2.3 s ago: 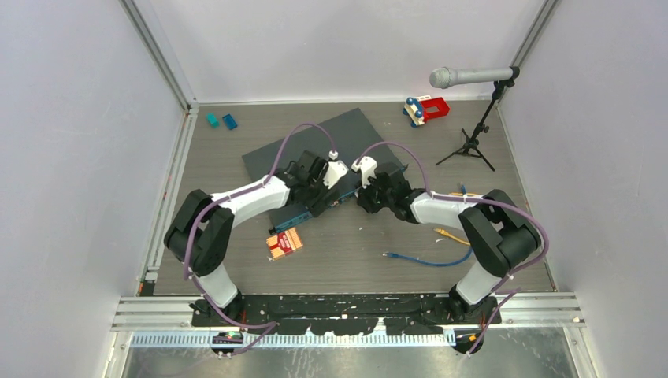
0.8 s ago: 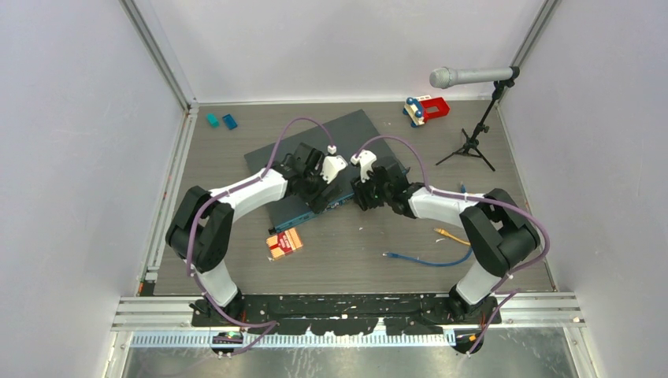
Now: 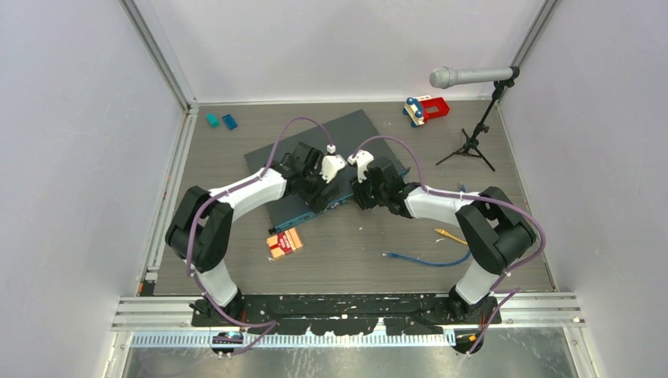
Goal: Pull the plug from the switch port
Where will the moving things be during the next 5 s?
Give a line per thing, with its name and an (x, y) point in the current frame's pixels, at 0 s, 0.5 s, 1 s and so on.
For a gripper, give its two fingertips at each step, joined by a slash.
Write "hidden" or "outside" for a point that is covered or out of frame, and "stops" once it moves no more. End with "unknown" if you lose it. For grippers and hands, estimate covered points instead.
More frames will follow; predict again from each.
small silver plug: hidden hidden hidden hidden (360, 208) (380, 219) (389, 225) stops
robot's left gripper: (308, 186)/(324, 206) (308, 186)/(324, 205) (308, 186)/(324, 205) (308, 186)/(324, 205) (308, 186)/(324, 205) (305, 184)/(322, 202) (286, 167)/(306, 185) (273, 164)/(295, 180) (254, 170)/(279, 184) (253, 173)/(277, 186) (259, 170)/(283, 181)
robot's right gripper: (355, 200)/(361, 195) (355, 199)/(360, 195) (356, 198)/(359, 196) (357, 199)/(360, 197) (363, 217)/(366, 215) (384, 223)/(386, 220) (392, 227)/(399, 215) (389, 198)/(396, 192) (388, 189)/(394, 185) (379, 170)/(388, 165) (369, 172)/(376, 168)

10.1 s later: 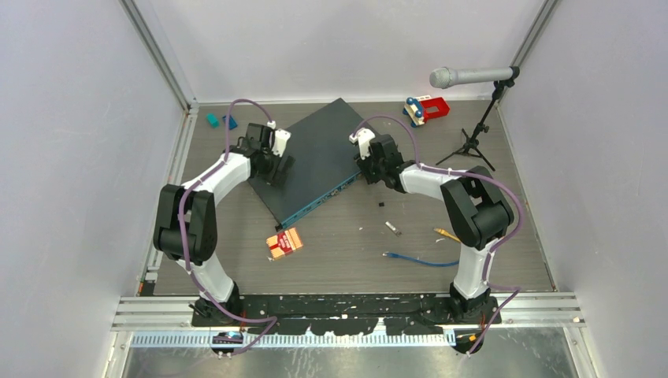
robot's left gripper: (258, 173)/(281, 184) (258, 173)/(281, 184) (257, 172)/(281, 183) (260, 172)/(283, 183) (260, 172)/(283, 183) (268, 178)/(290, 190) (318, 170)/(335, 190) (328, 164)/(347, 181) stops

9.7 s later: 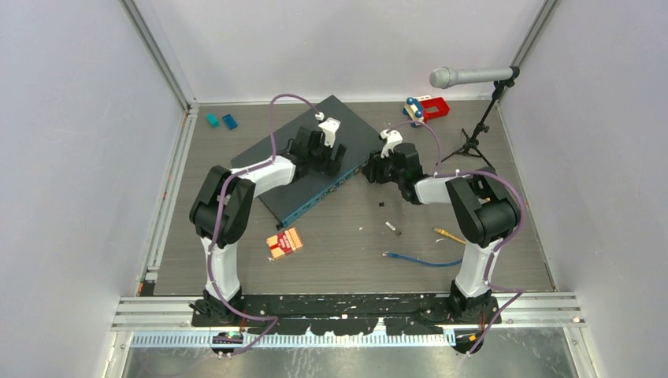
dark grey network switch: (309, 157) (309, 157) (309, 157) (309, 157) (309, 157) (309, 157) (306, 158) (283, 163) (278, 165) (274, 167) (272, 167)
robot's left gripper: (318, 157)/(339, 167) (318, 157)/(339, 167) (313, 163)/(332, 179) (291, 172)/(308, 194) (286, 172)/(304, 193) (281, 173)/(300, 193) (276, 173)/(296, 193) (271, 180)/(291, 200) (259, 177)/(282, 194) (253, 179)/(276, 196) (211, 171)/(239, 173)
robot's right gripper: (363, 171)/(372, 168) (364, 175)/(374, 173) (364, 179)/(375, 177) (370, 154)/(388, 149) (367, 134)/(386, 128) (365, 136)/(381, 133) (363, 141)/(375, 140) (343, 153)/(354, 151) (333, 173)/(348, 164) (326, 197)/(339, 186) (300, 220)/(311, 208)

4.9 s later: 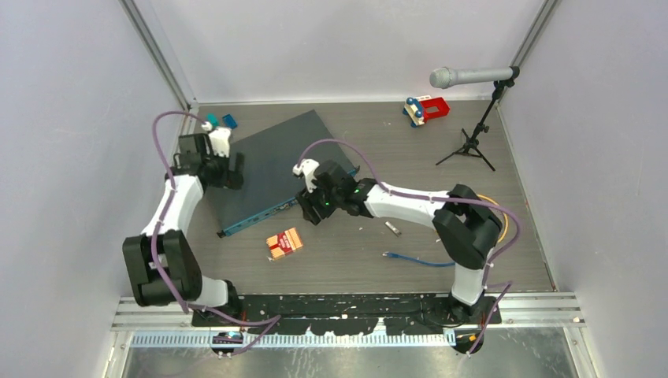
robot's left gripper: (215, 176)/(243, 180) (216, 165)/(241, 163) (228, 168)/(247, 166) (242, 176)/(259, 174) (222, 160)/(246, 159) (212, 149)/(235, 148) (216, 151)/(236, 152) (220, 152)/(237, 155) (226, 149)/(244, 156) (230, 148)/(249, 156) (223, 148)/(241, 152)
robot's right gripper: (306, 217)/(317, 205) (281, 218)/(292, 208) (284, 217)/(295, 207) (302, 217)/(313, 208) (323, 209)/(334, 199) (341, 228)/(348, 217) (349, 230)/(354, 222) (343, 218)/(348, 212) (340, 212)/(348, 207) stops

